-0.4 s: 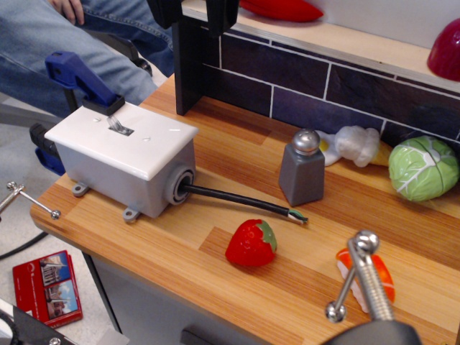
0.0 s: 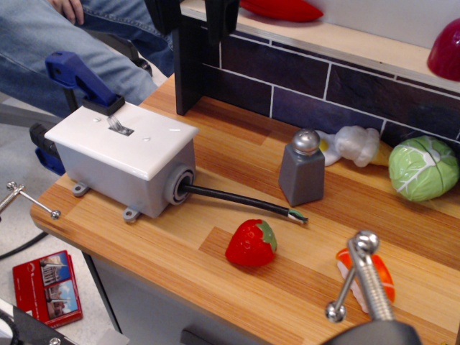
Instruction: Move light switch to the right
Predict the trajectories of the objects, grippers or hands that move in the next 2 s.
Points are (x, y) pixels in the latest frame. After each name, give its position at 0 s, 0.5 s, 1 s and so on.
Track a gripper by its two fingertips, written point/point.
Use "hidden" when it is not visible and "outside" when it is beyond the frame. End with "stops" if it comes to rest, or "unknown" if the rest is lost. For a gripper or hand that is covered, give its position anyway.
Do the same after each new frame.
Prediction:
black robot gripper: (165, 34)/(217, 43) (123, 66)/(170, 80) (96, 101)/(137, 118) (99, 116)/(138, 134) (101, 120)/(140, 139)

